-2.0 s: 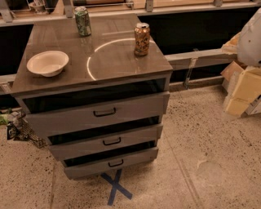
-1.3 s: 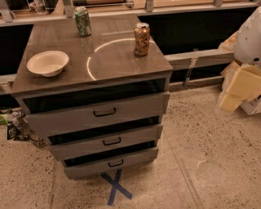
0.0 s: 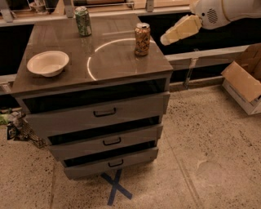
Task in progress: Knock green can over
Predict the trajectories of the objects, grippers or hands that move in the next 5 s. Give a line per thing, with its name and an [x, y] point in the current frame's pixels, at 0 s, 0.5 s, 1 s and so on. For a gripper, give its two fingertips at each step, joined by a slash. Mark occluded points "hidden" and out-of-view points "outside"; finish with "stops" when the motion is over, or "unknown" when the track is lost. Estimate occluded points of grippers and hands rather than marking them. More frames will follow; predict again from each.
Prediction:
robot gripper: [163, 40]/[191, 7] [159, 37]/[189, 4] [139, 32]/[173, 2] [113, 37]/[147, 10] [96, 50]/[129, 23] [93, 47]/[127, 21] [90, 43]/[124, 19] [78, 39]/[113, 17] [71, 37]/[104, 18] [66, 35]/[100, 17] [64, 30]/[98, 15]

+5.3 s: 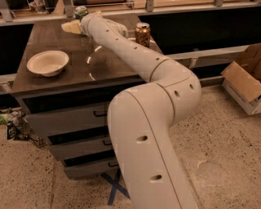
green can: [83, 21] [83, 21] [83, 21] [81, 21] [77, 22] [75, 21] [71, 19] [73, 17] [80, 16] [83, 20] [87, 27]
robot gripper: [63, 27]/[97, 13] [63, 27]/[97, 14] [63, 27]/[96, 15] [64, 26]/[93, 17] [69, 23]/[84, 18] [68, 23]/[82, 18] [66, 22]/[77, 16] [68, 20]/[79, 14] [74, 19]/[84, 12] [78, 25]/[87, 17] [84, 32]/[90, 22]

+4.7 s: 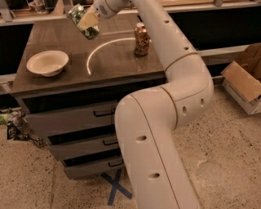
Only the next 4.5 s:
green can: [84, 22] [88, 29] [93, 36] [98, 46] [101, 52] [102, 54] [101, 52] [98, 55] stops
robot gripper: [80, 27]/[88, 18] [85, 35]/[92, 25] [91, 43]/[96, 31] [97, 53]/[100, 41] [101, 59]/[102, 46] [102, 61]/[103, 48] [101, 58]/[102, 46] [100, 65]/[103, 43] [99, 68]/[104, 39] [100, 54]/[111, 30]

